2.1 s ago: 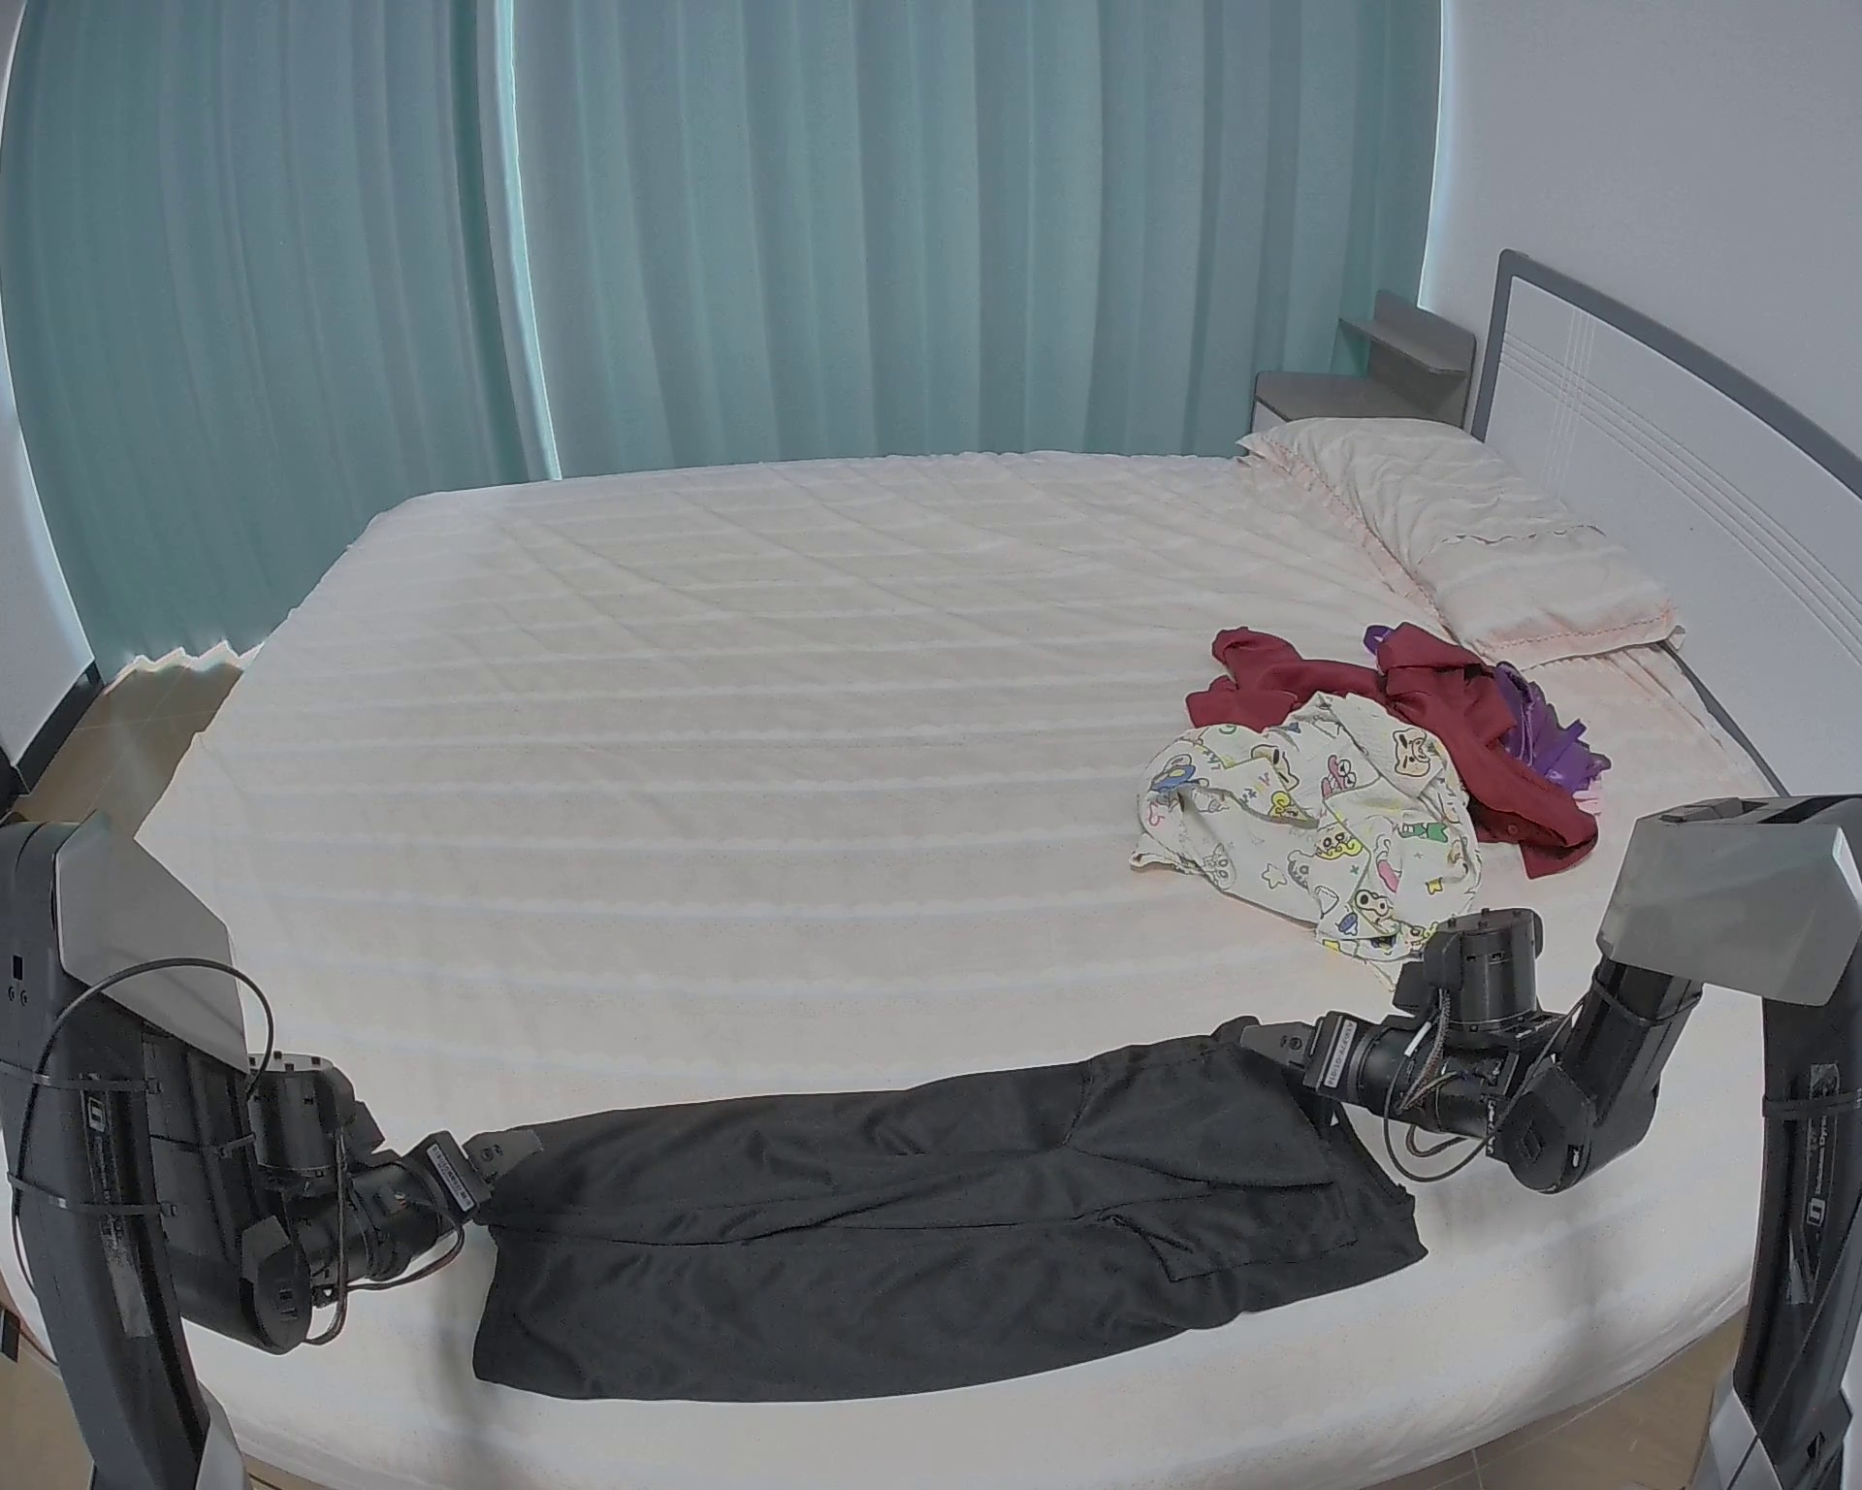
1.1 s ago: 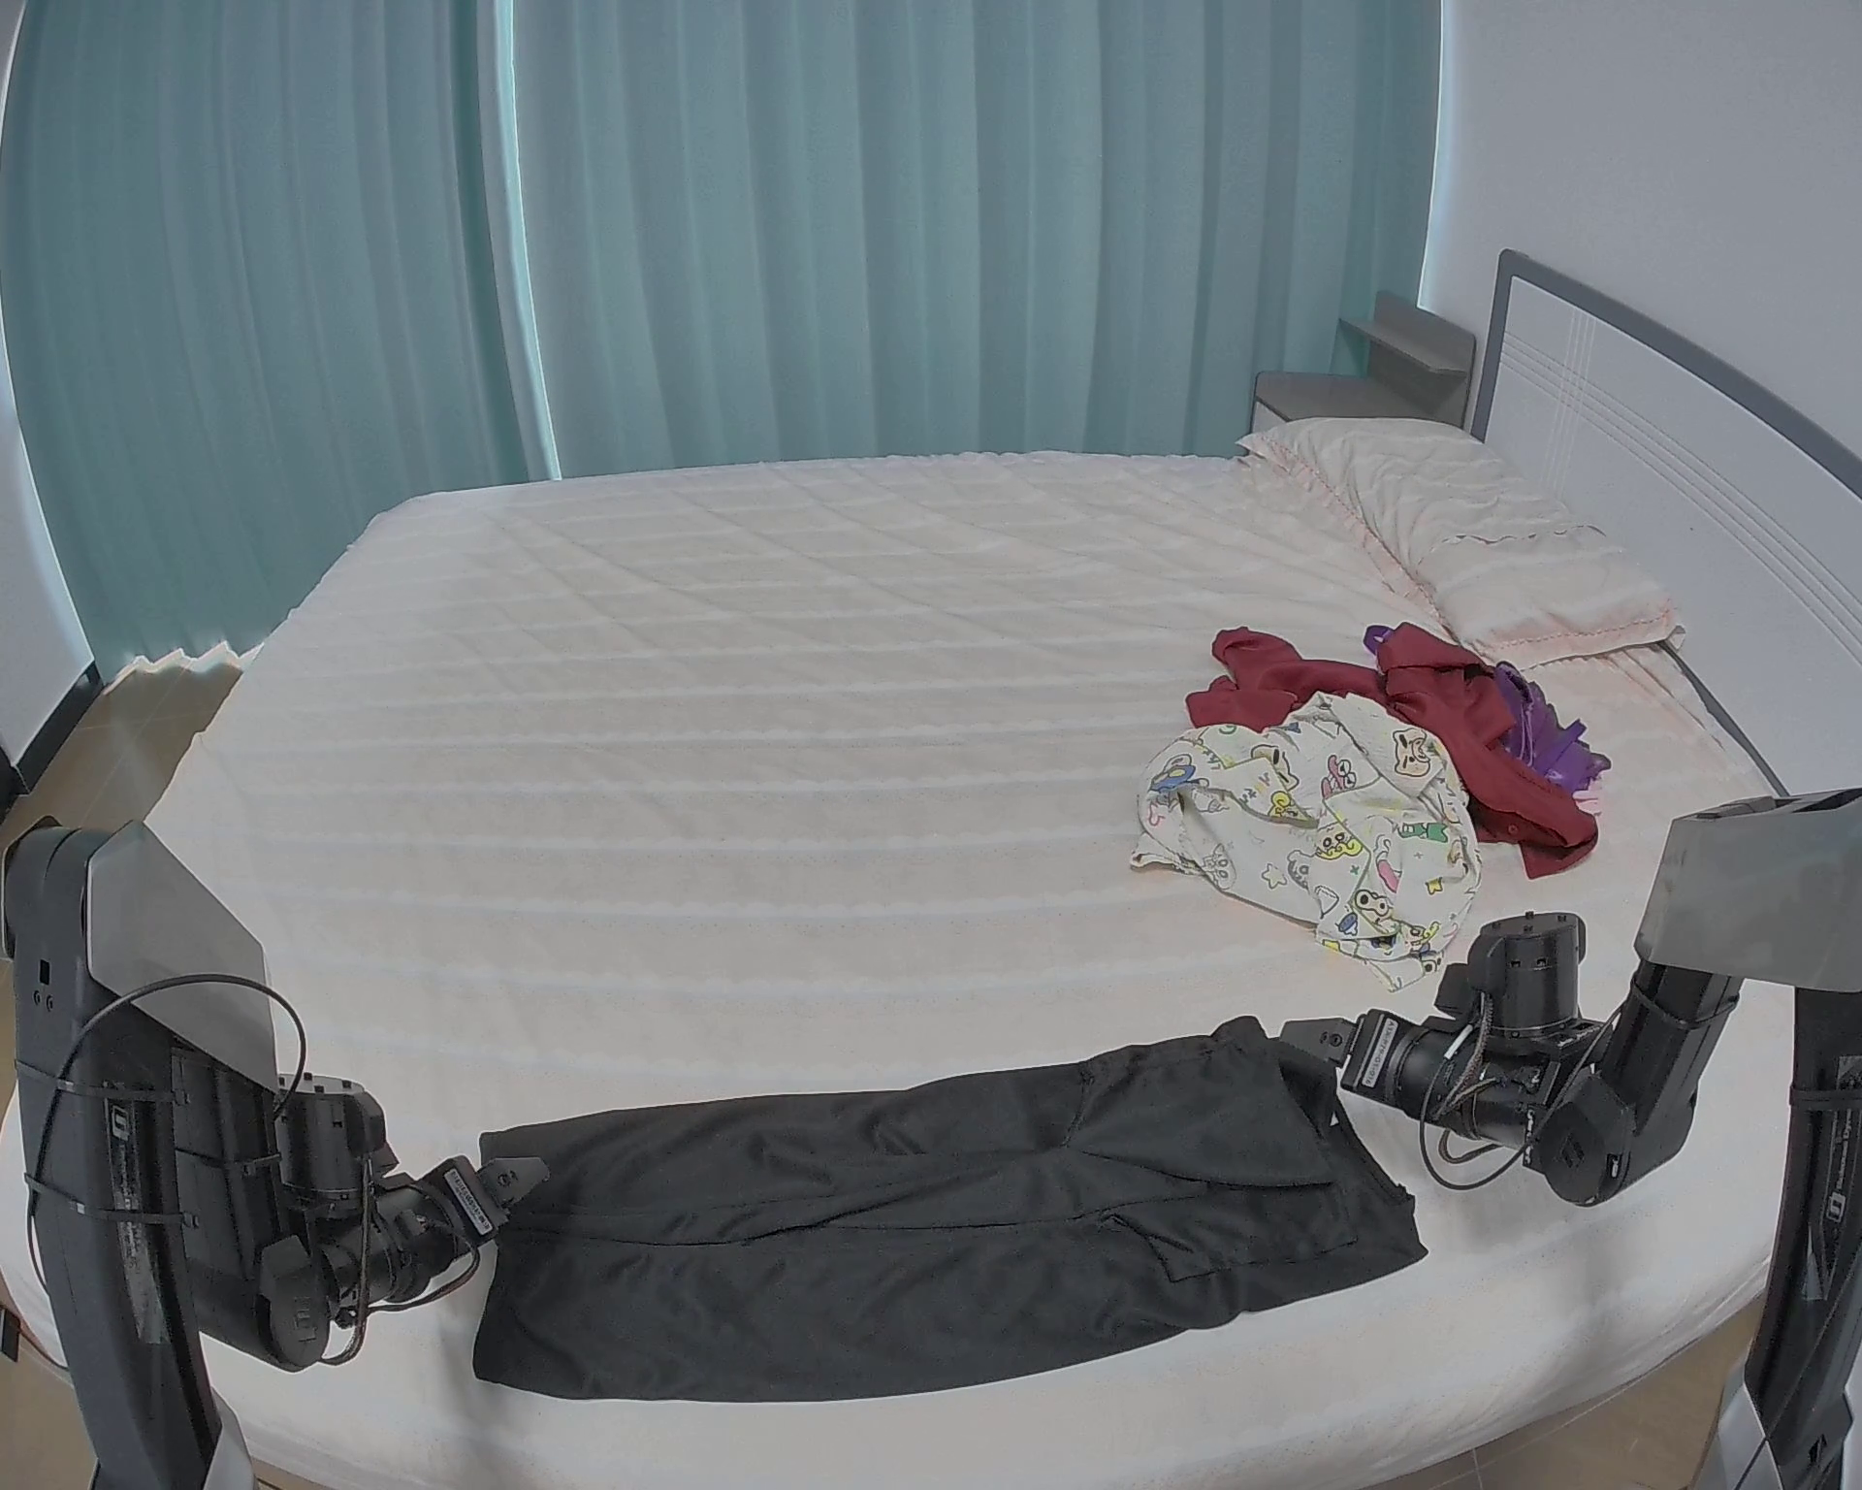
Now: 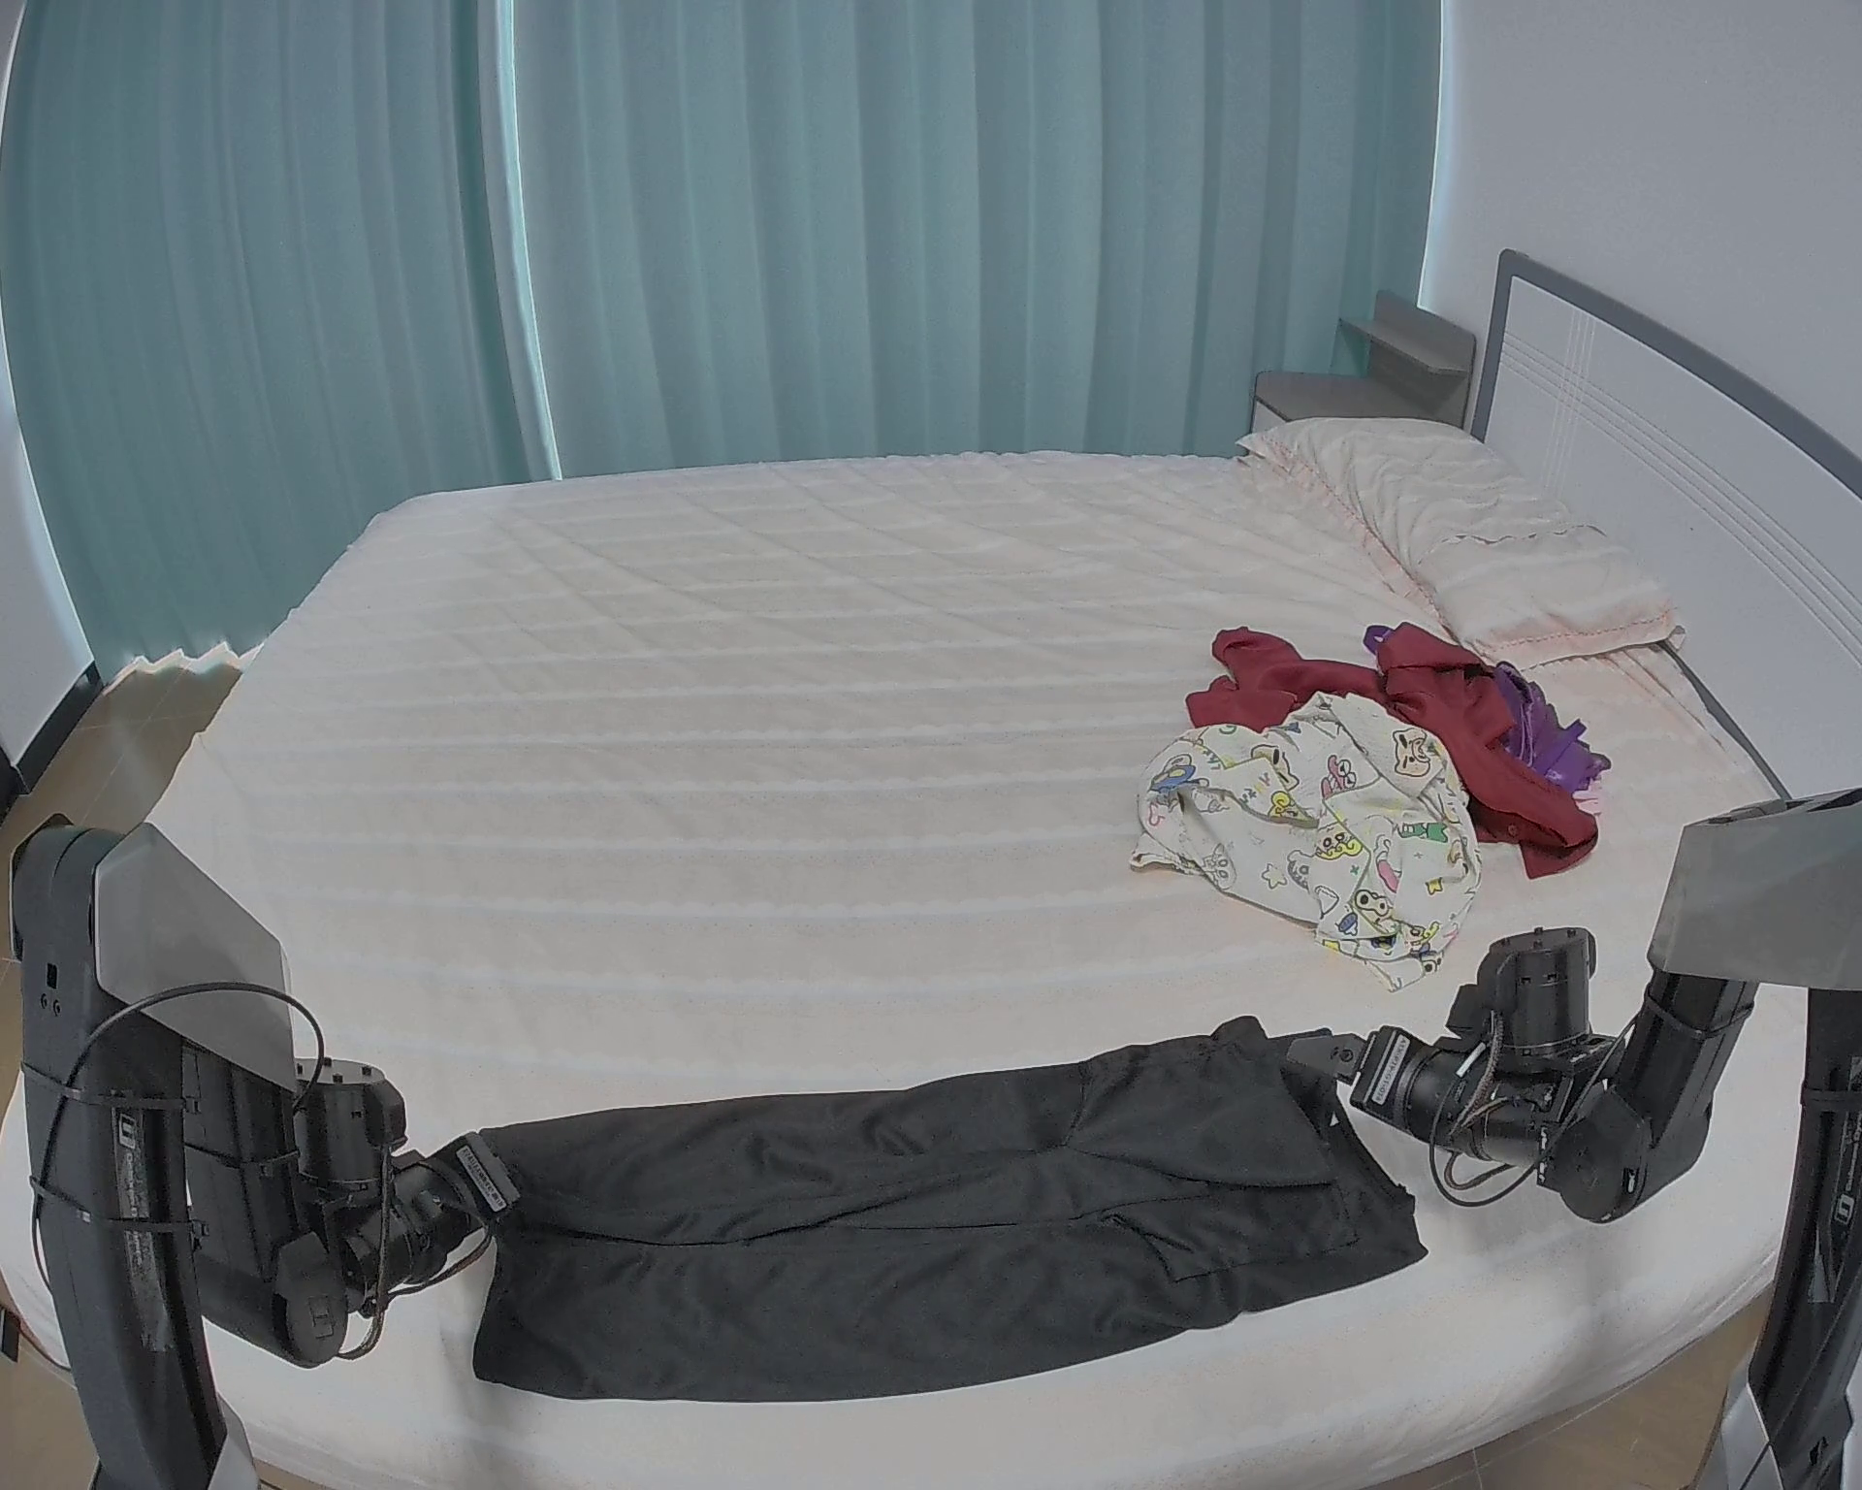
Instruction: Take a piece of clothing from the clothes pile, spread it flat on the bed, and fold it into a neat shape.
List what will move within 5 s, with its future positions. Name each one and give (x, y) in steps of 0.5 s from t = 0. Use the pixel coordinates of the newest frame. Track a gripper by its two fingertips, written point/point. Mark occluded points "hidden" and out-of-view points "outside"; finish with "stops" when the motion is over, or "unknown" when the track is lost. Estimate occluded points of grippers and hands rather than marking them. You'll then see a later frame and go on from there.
robot's left gripper: (493, 1173)/(498, 1170) (488, 1125)/(493, 1121) (485, 1115)/(489, 1111) (481, 1081)/(486, 1077) (460, 1002)/(465, 998) (432, 979)/(436, 974) (440, 1098)/(444, 1094) (457, 1178)/(463, 1175) (414, 1253)/(511, 1217) (420, 1240)/(491, 1169) (420, 1230)/(488, 1157)
robot's right gripper: (1297, 1047)/(1383, 1093) (1252, 1102)/(1340, 1153) (1270, 1120)/(1291, 1132) (1296, 1069)/(1302, 1073) (1293, 977)/(1298, 982) (1291, 934)/(1297, 938) (1310, 1038)/(1317, 1041) (1320, 1110)/(1327, 1112) (1283, 1101)/(1375, 1132) (1272, 1014)/(1364, 1051) (1192, 1023)/(1279, 1052)

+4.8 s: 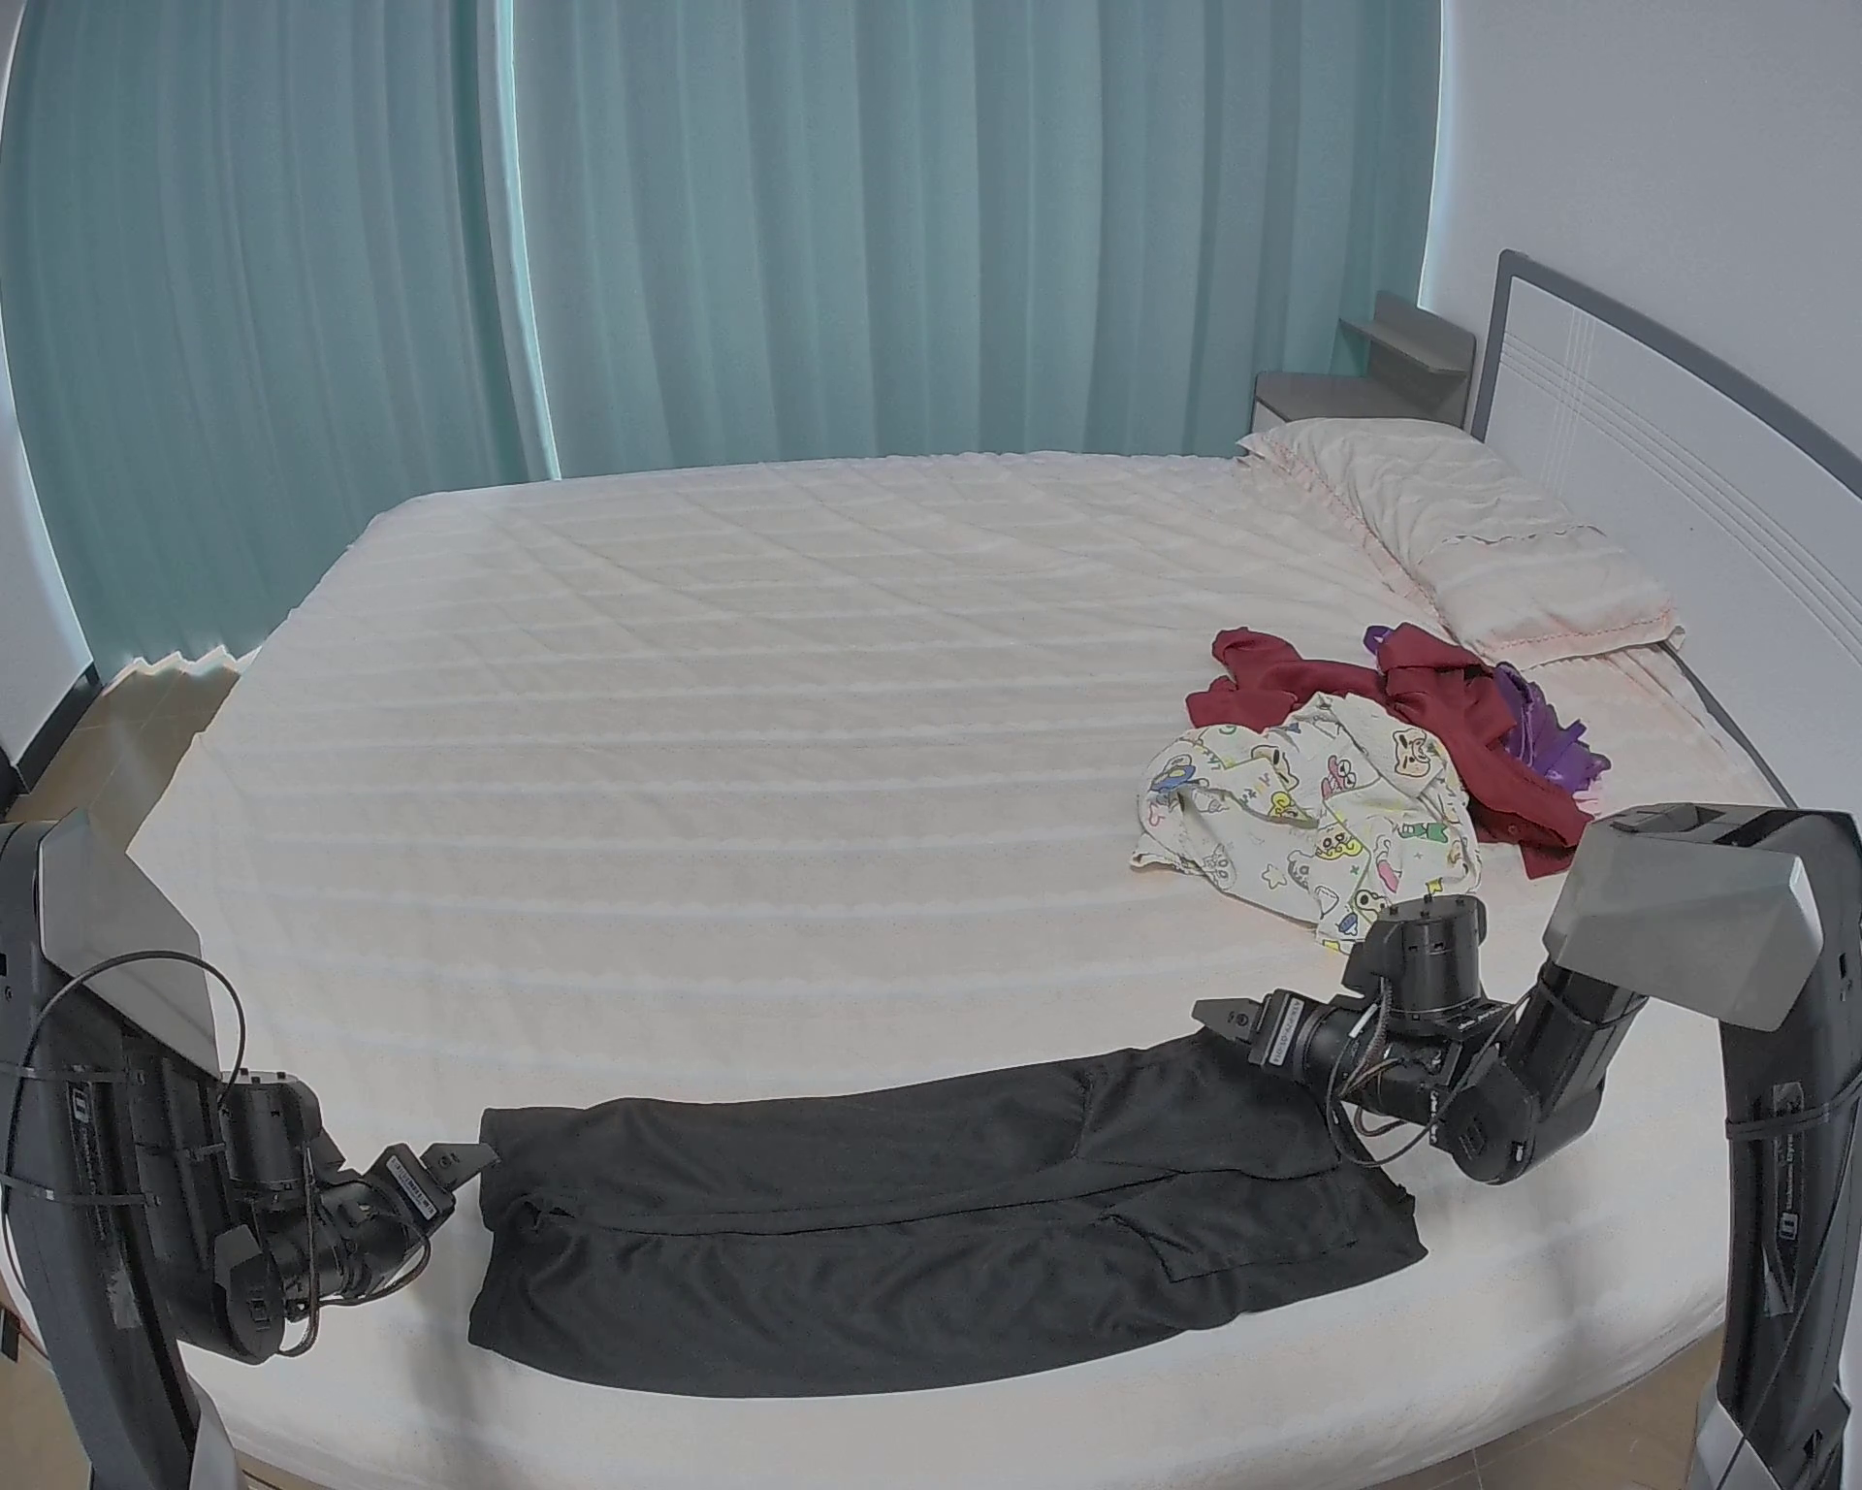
robot's right gripper: (1204, 1005)/(1298, 1039) (1248, 1039)/(1254, 1041) (1280, 1051)/(1285, 1053) (1227, 971)/(1321, 1008) (1085, 1004)/(1195, 1018) (1061, 1059)/(1173, 1056) (1103, 1071)/(1131, 1068) (1120, 1050)/(1127, 1049) (1040, 1046)/(1151, 1022) (1077, 1073)/(1103, 1066) (1075, 1038)/(1081, 1037)

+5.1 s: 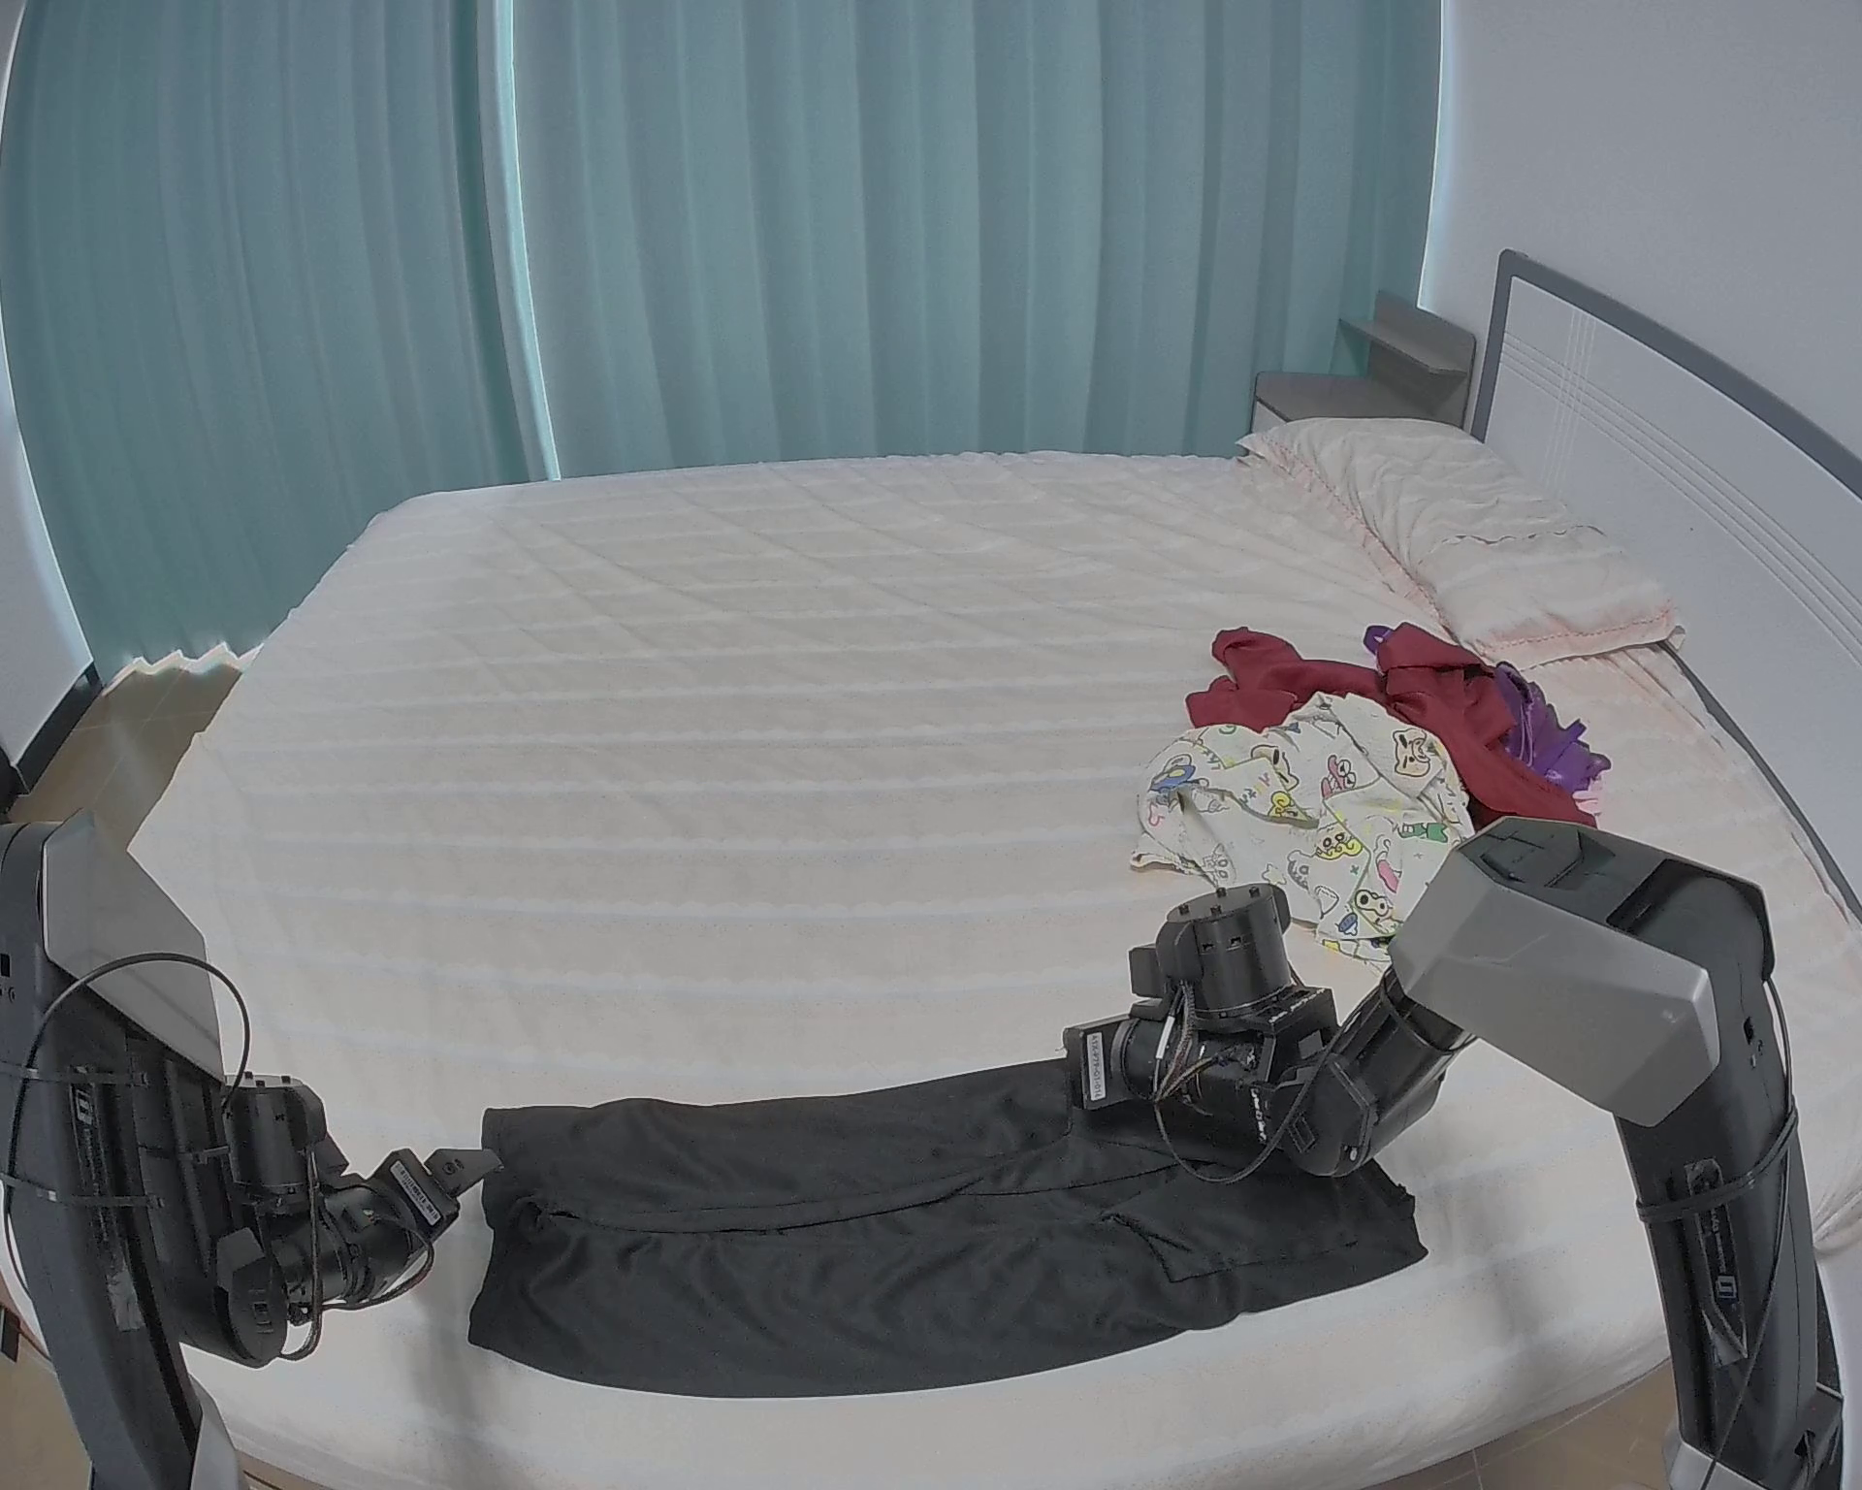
black shirt: (940, 1219) (940, 1219) (940, 1217) (937, 1168) stops
robot's left gripper: (422, 1236)/(492, 1164) (422, 1236)/(492, 1164) (424, 1243)/(494, 1171) (439, 1264)/(516, 1198) (448, 1225)/(544, 1176) (452, 1200)/(557, 1170) (440, 1209)/(546, 1185) (472, 1252)/(580, 1237) (514, 1267)/(522, 1266) (490, 1295)/(496, 1294) (473, 1310)/(480, 1310)
robot's right gripper: (1072, 1032)/(1078, 1030) (1025, 1030)/(1126, 1013) (1153, 1002)/(1264, 1028) (1263, 1069)/(1360, 1130) (1266, 1080)/(1365, 1139) (1269, 1094)/(1369, 1151) (1272, 1097)/(1371, 1154) (1272, 1105)/(1372, 1161) (1275, 1116)/(1374, 1171) (1272, 1129)/(1372, 1183) (1277, 1138)/(1376, 1192)

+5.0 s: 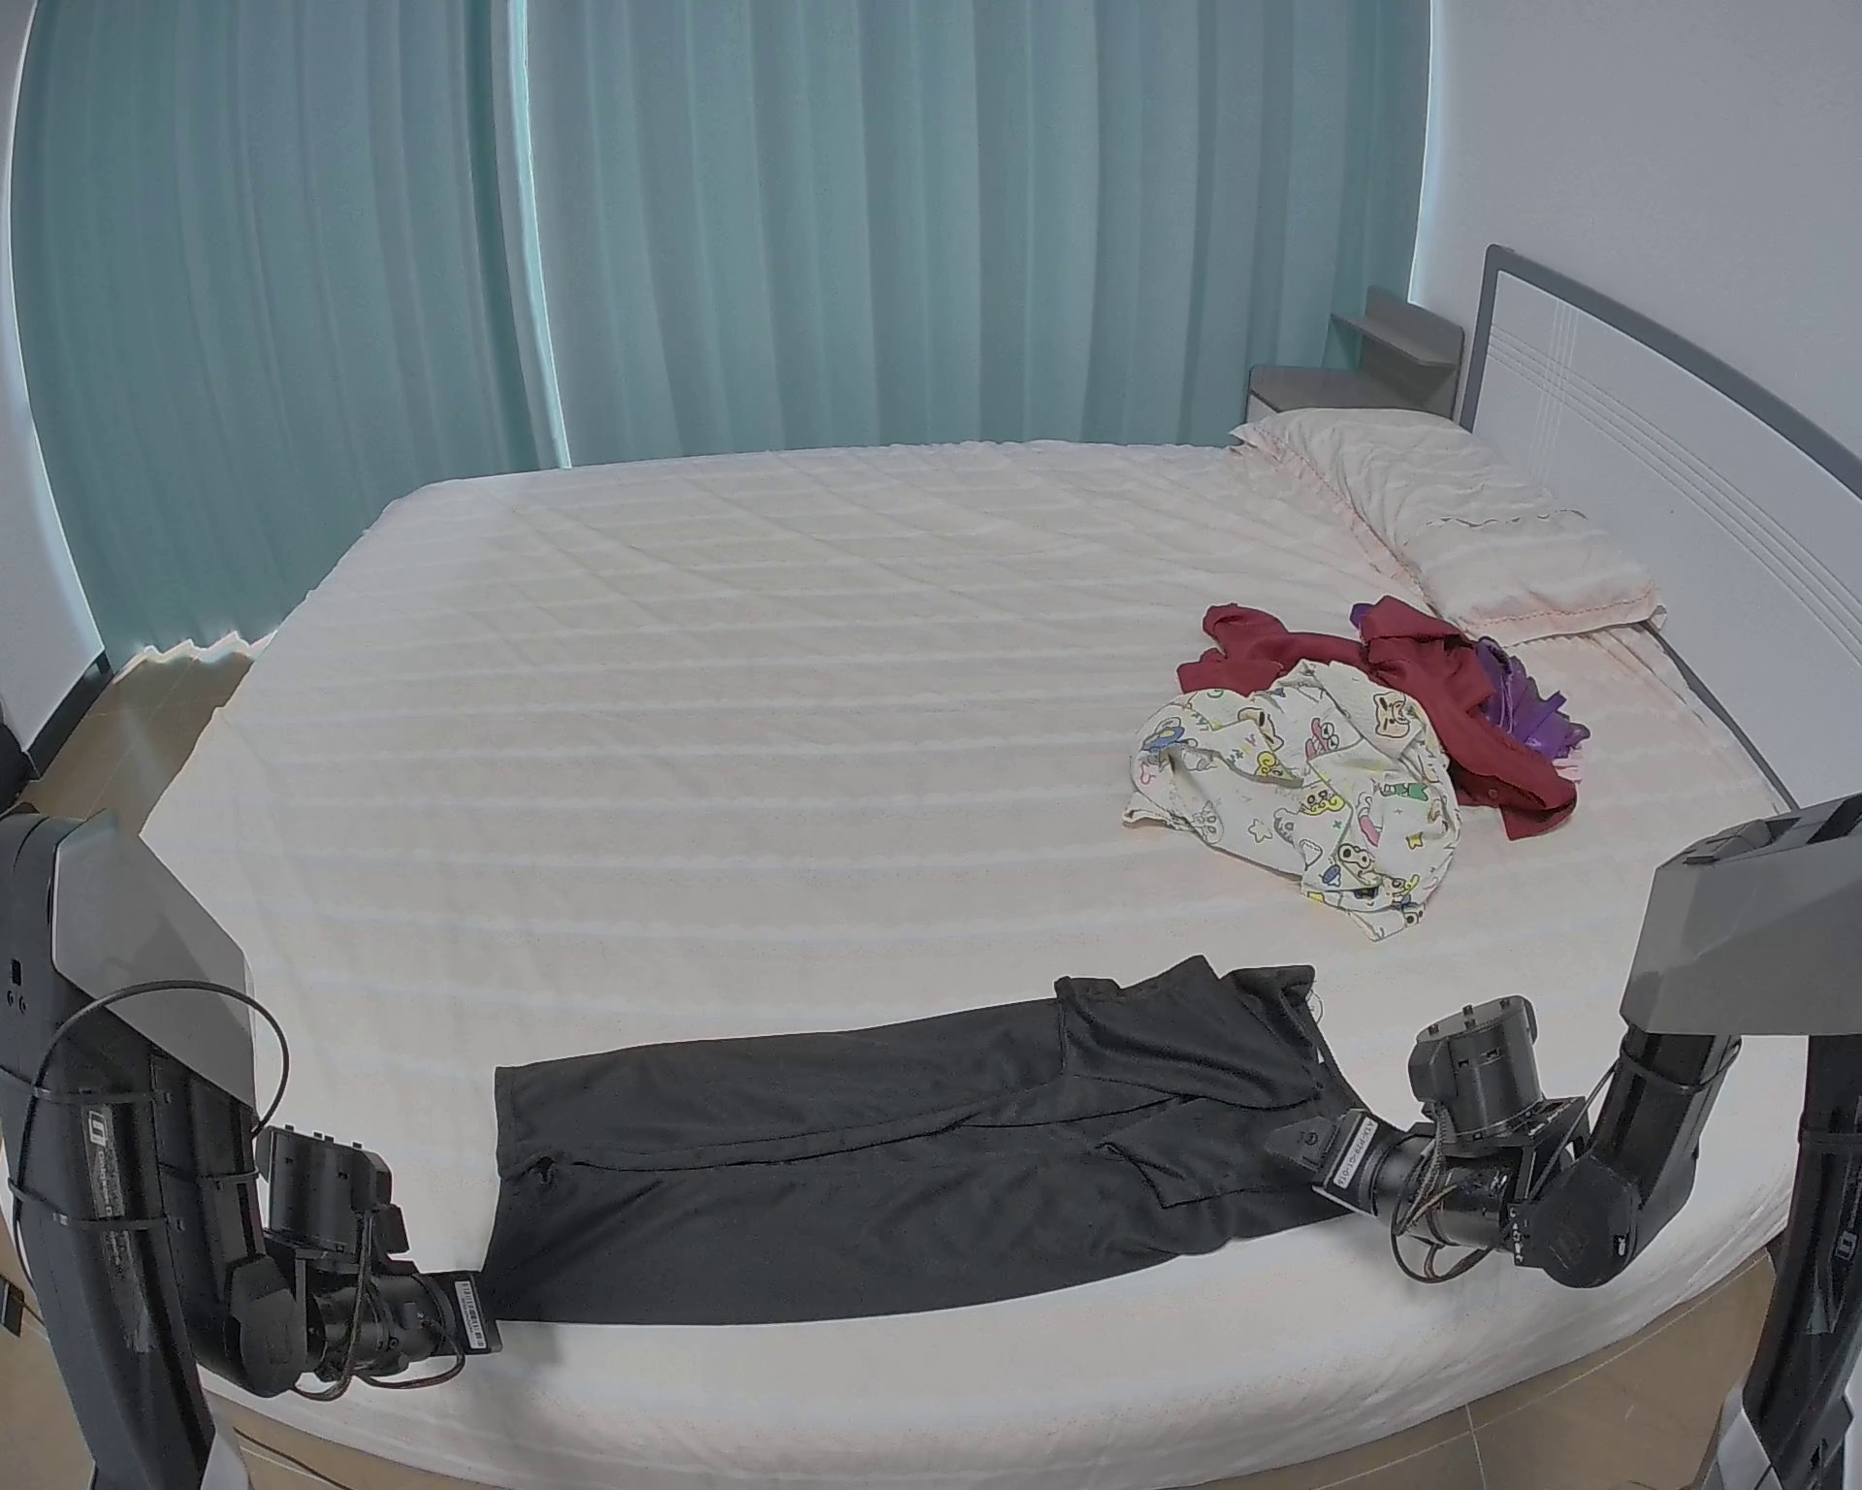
robot's left gripper: (473, 1310)/(480, 1310) (416, 1308)/(522, 1282) (427, 1293)/(521, 1250) stops
robot's right gripper: (1277, 1138)/(1376, 1192) (1275, 1133)/(1371, 1189) (1270, 1103)/(1363, 1164) (1263, 1102)/(1339, 1151) (1320, 1154)/(1325, 1157) (1347, 1117)/(1351, 1120) (1369, 1151)/(1374, 1154) (1318, 1127)/(1416, 1172) (1219, 1145)/(1317, 1202) (1222, 1141)/(1321, 1197) (1338, 1100)/(1433, 1155)

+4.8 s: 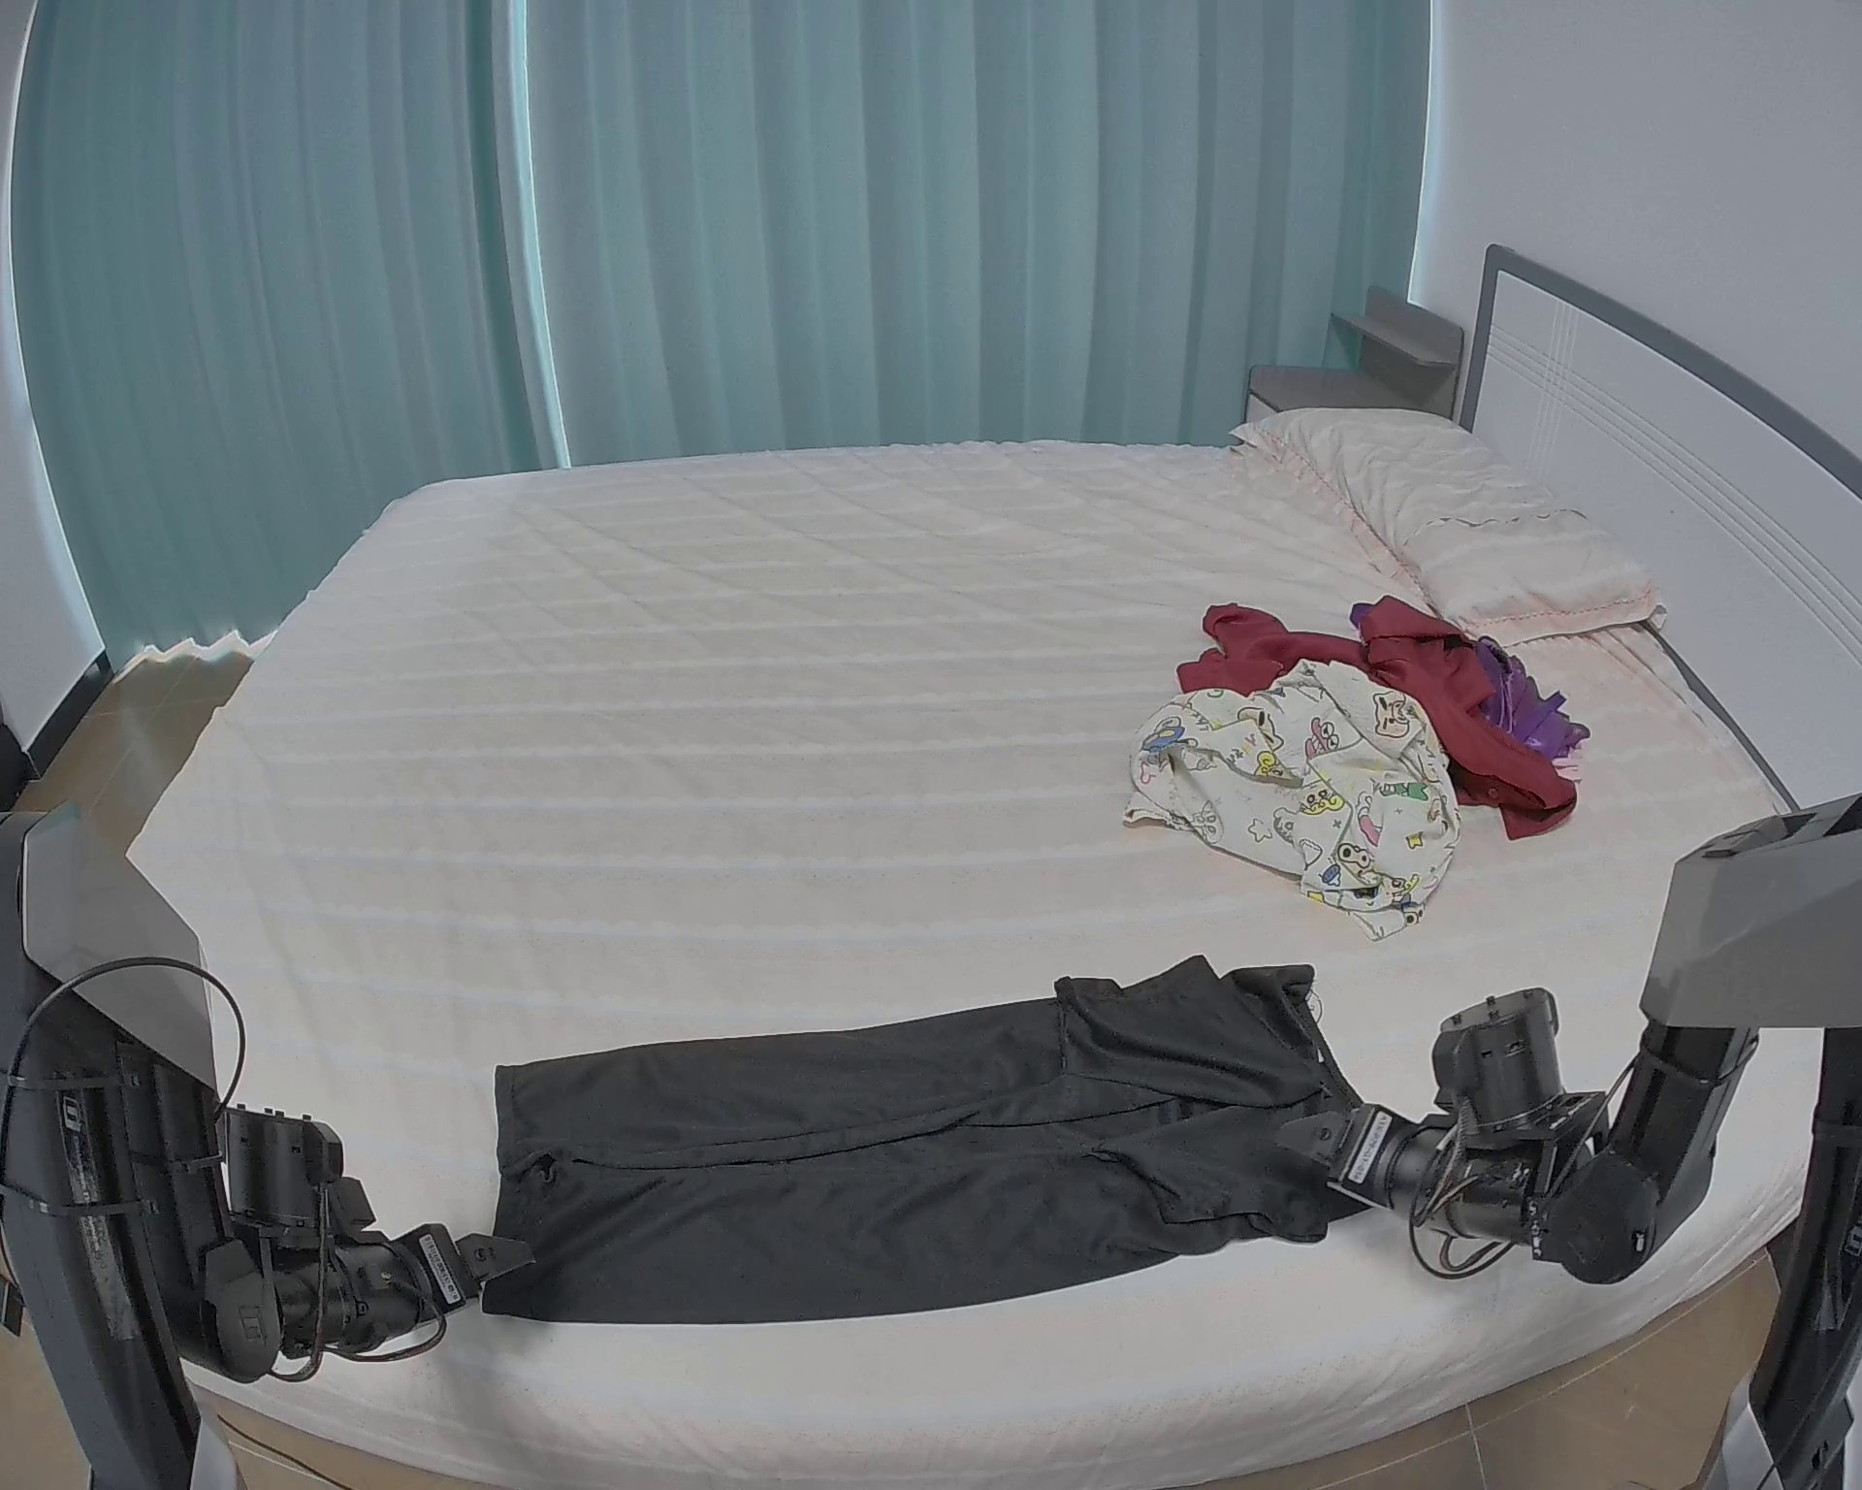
robot's left gripper: (430, 1299)/(524, 1256) (431, 1300)/(525, 1257) (432, 1301)/(526, 1258) (432, 1301)/(526, 1258) (432, 1301)/(526, 1258) (431, 1286)/(523, 1240) (411, 1214)/(505, 1168) (435, 1196)/(531, 1142) (444, 1102)/(546, 1054) (457, 1145)/(565, 1128) (482, 1170)/(585, 1158)
robot's right gripper: (1288, 1130)/(1387, 1180) (1365, 1076)/(1458, 1135) (1373, 1063)/(1465, 1124) (1367, 1063)/(1460, 1123) (1374, 1050)/(1467, 1112) (1401, 1044)/(1491, 1113) (1384, 1052)/(1476, 1119) (1371, 1067)/(1463, 1132) (1355, 1084)/(1450, 1145) (1346, 1093)/(1442, 1152) (1340, 1097)/(1436, 1158)

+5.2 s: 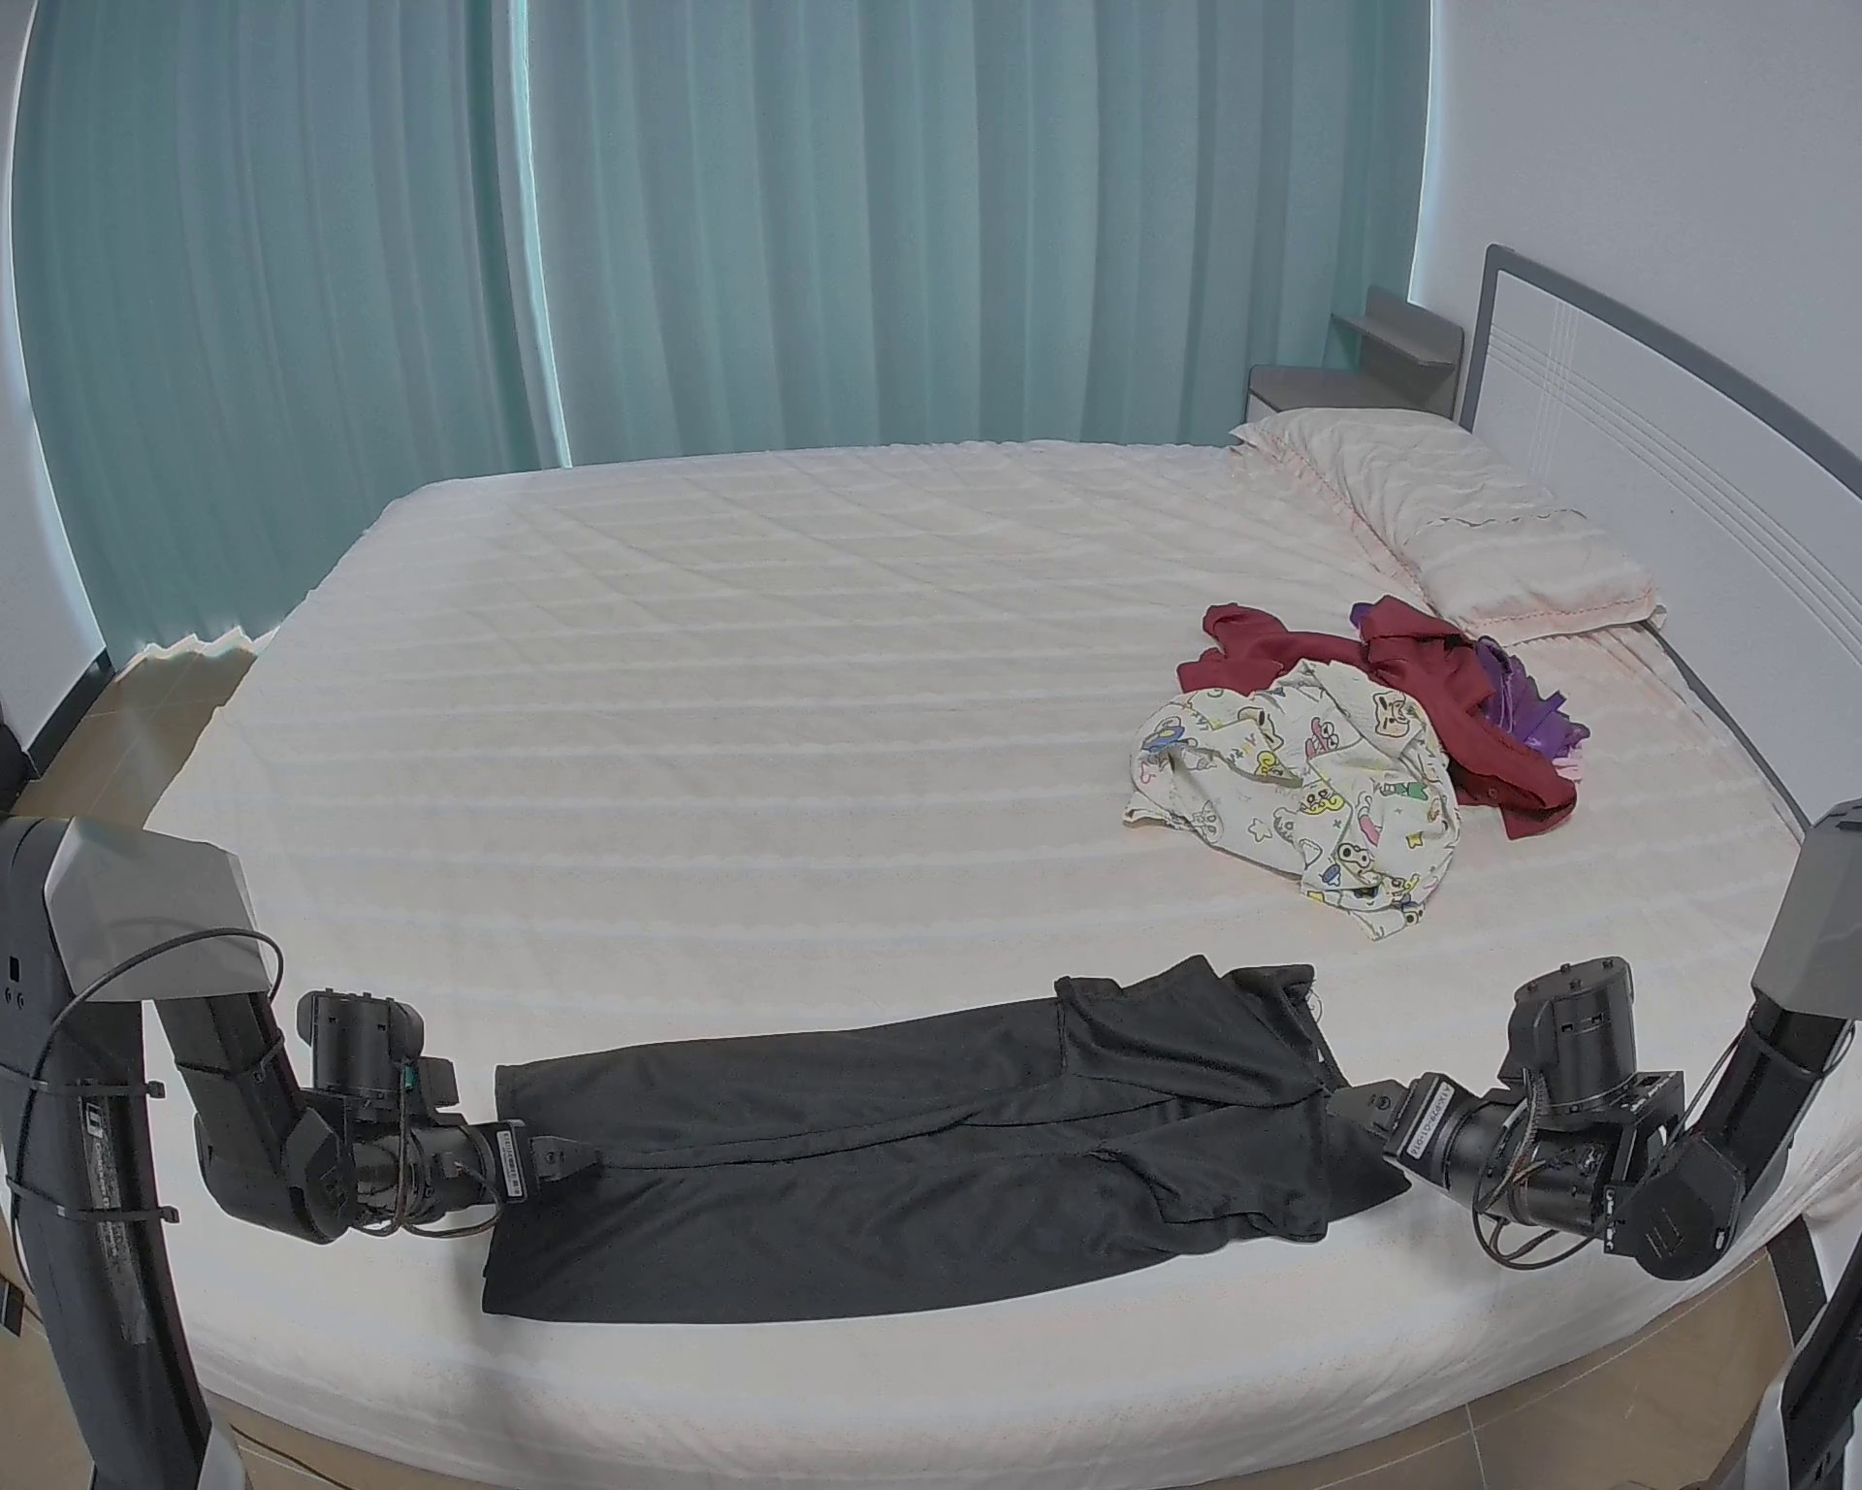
black shirt: (934, 1155) (934, 1155) (934, 1155) (934, 1155) (934, 1155) (930, 1157) (904, 1161) (831, 1168) (790, 1174) (828, 1175) (882, 1173)
robot's left gripper: (485, 1163)/(588, 1152) (506, 1180)/(608, 1157) (506, 1178)/(611, 1158) (505, 1172)/(611, 1159) (502, 1161)/(609, 1152) (554, 1170)/(563, 1169) (503, 1164)/(512, 1164) (381, 1116)/(389, 1116) (319, 1078)/(327, 1077) (553, 1111)/(564, 1110) (903, 1114)/(917, 1111)

